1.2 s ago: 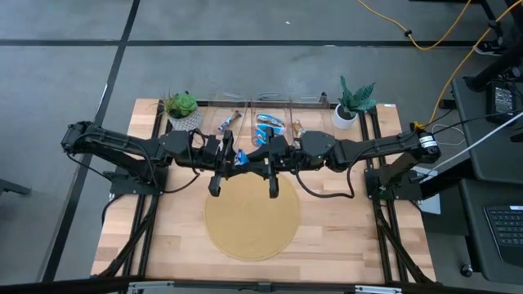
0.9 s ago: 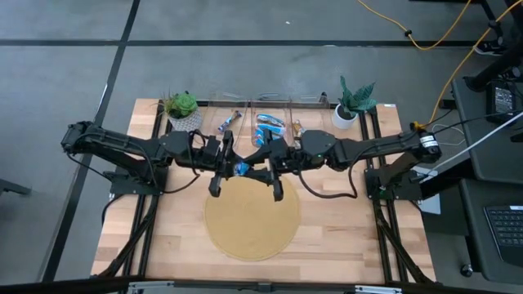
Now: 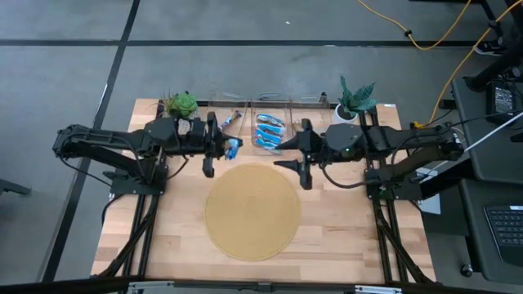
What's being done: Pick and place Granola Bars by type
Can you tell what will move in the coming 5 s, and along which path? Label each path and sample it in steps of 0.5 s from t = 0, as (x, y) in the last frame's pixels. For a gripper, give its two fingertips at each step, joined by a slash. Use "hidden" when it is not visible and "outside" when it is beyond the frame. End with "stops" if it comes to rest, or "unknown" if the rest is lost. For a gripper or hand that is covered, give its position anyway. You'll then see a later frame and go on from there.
blue wrapped granola bar: (232, 149) (235, 120) (232, 111) (230, 109) (225, 113) stops
robot's left gripper: (242, 141)/(242, 143) (238, 116)/(238, 117) (231, 105)/(232, 106) (229, 109)/(230, 109) (224, 110)/(225, 110) (222, 109)/(227, 111) (228, 95)/(235, 100) (232, 108)/(235, 115) (202, 140)/(198, 148) (193, 150)/(190, 159) (206, 162)/(206, 164)
robot's right gripper: (273, 163)/(275, 149) (299, 150)/(302, 139) (317, 139)/(320, 128) (326, 136)/(329, 125) (333, 131)/(337, 120) (329, 136)/(333, 125) (332, 134)/(335, 124) (330, 130)/(333, 120) (330, 123)/(334, 112) (329, 118)/(334, 108) (329, 118)/(334, 107)

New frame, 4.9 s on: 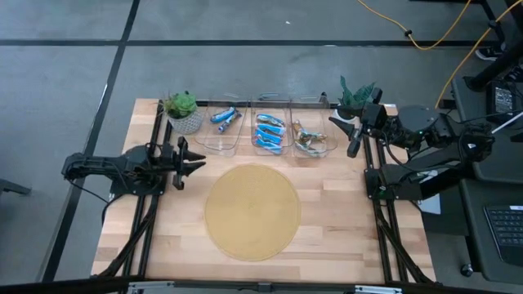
robot's right gripper: (329, 118)/(334, 107) (330, 119)/(334, 109) (338, 142)/(338, 141) (343, 160)/(343, 159) (328, 163)/(328, 163) (324, 172)/(324, 171) (331, 171)/(331, 171) stops

